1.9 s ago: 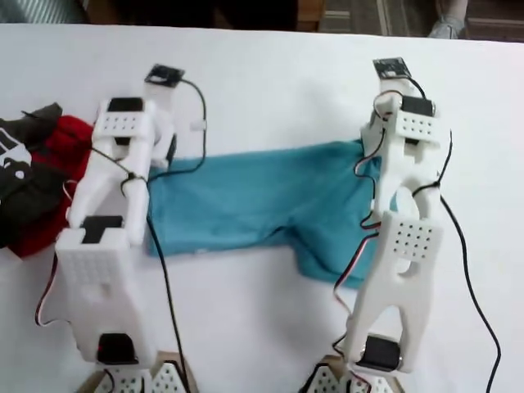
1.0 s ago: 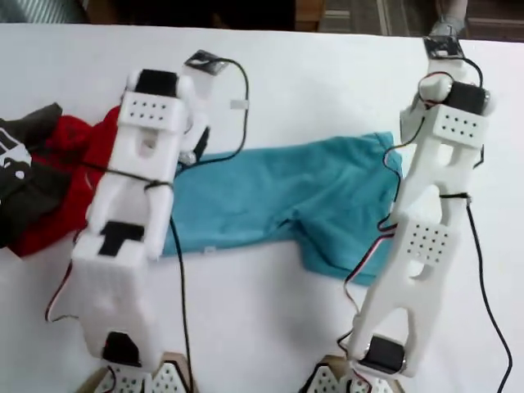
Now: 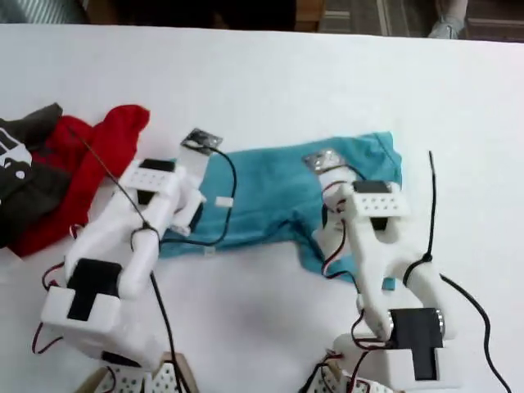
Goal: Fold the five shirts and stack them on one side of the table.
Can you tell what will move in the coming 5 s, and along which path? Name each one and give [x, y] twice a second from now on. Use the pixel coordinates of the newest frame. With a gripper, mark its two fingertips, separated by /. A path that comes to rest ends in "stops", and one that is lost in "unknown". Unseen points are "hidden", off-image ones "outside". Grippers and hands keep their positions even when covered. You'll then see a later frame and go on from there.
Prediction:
teal shirt: [284, 201] [279, 202] [279, 202] [279, 202] [279, 202] [279, 202] [279, 202] [275, 200] [269, 197] [264, 194] [264, 194]
left gripper: [177, 213]/[163, 206] [166, 211]/[155, 207] [165, 205]/[153, 201] [166, 204]/[154, 199] [170, 210]/[158, 205] [173, 215]/[161, 210] stops
right gripper: [337, 248]/[351, 243] [331, 244]/[345, 237] [337, 252]/[350, 243] [344, 280]/[356, 268] [350, 283]/[360, 269] [355, 284]/[363, 271] [358, 274]/[361, 269] [362, 251]/[366, 245] [357, 218]/[361, 212] [353, 191]/[358, 185] [360, 193]/[367, 184]

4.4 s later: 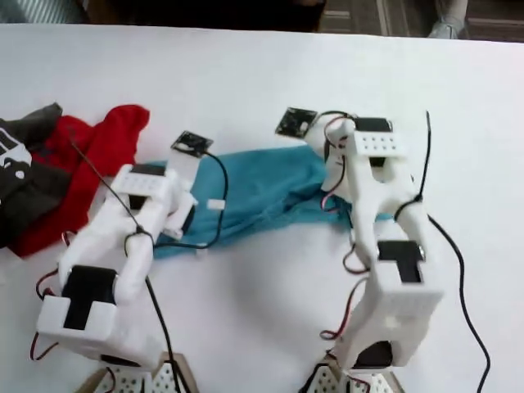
right gripper: [352, 191]/[356, 185] [359, 192]/[366, 184] [365, 194]/[375, 183] [370, 196]/[381, 183] [370, 193]/[379, 184] [381, 167]/[390, 160] [374, 161]/[383, 155] [326, 174]/[336, 168] [336, 176]/[346, 171] [361, 177]/[371, 173] [382, 179]/[392, 176]

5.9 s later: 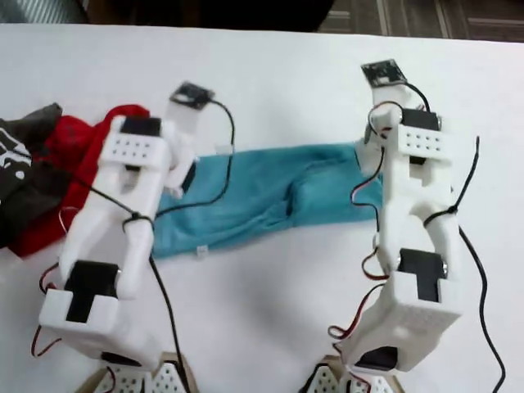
teal shirt: [265, 194] [265, 194] [265, 194] [263, 194] [255, 188] [270, 182] [292, 181] [310, 180] [321, 181] stops
left gripper: [174, 193]/[156, 188] [160, 202]/[134, 199] [155, 204]/[135, 203] [152, 203]/[142, 202] [144, 180]/[138, 179] [190, 153]/[183, 151] [256, 149]/[249, 146] [310, 156]/[305, 152] [350, 166]/[345, 160] [344, 162]/[334, 154] [253, 127]/[235, 120]
right gripper: [376, 166]/[390, 163] [360, 166]/[374, 163] [356, 165]/[369, 163] [357, 163]/[371, 160] [356, 169]/[371, 167] [400, 171]/[415, 171] [455, 186]/[467, 191] [498, 217]/[502, 226] [522, 236]/[522, 247] [512, 232]/[517, 244] [462, 209]/[476, 215]

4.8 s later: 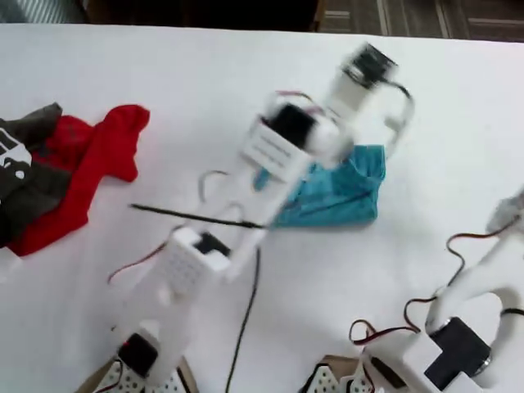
left gripper: [332, 155]/[318, 144] [188, 137]/[169, 133] [104, 167]/[84, 169] [115, 238]/[96, 240] [115, 242]/[97, 244] stops
right gripper: [501, 229]/[511, 241] [399, 185]/[414, 187] [312, 154]/[327, 150] [298, 167]/[313, 162] [311, 186]/[323, 182] [313, 176]/[327, 172] [315, 167]/[332, 162] [329, 182]/[342, 178] [360, 181]/[372, 178] [324, 183]/[338, 180] [338, 204]/[350, 200]

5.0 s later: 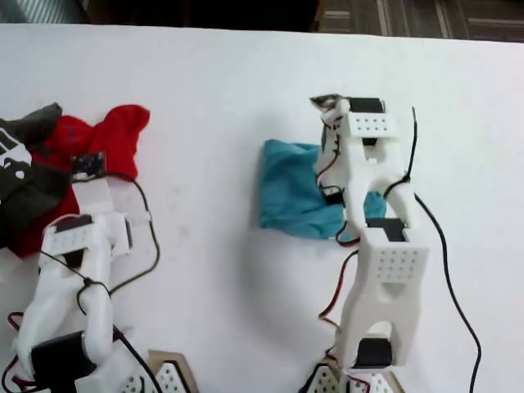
right gripper: [338, 204]/[350, 200] [365, 206]/[377, 204] [378, 178]/[391, 178] [383, 159]/[398, 159] [385, 150]/[401, 151] [381, 152]/[396, 152] [368, 158]/[380, 156] [368, 156]/[378, 155] [369, 149]/[378, 148] [368, 138]/[381, 136] [371, 138]/[390, 137]

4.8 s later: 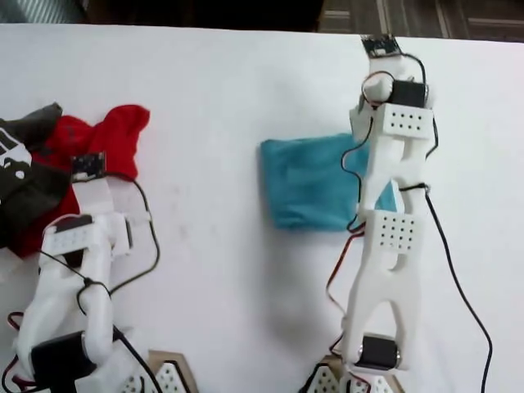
teal shirt: [328, 182] [328, 182] [328, 182] [328, 182] [328, 182] [328, 182] [329, 182] [332, 181] [336, 180] [373, 170] [416, 164]
right gripper: [368, 133]/[386, 132] [376, 146]/[395, 145] [381, 138]/[400, 137] [370, 127]/[391, 125] [381, 156]/[401, 156] [371, 166]/[391, 166] [364, 174]/[382, 173] [369, 171]/[383, 171] [375, 168]/[384, 168] [415, 154]/[423, 156] [460, 157]/[468, 159]

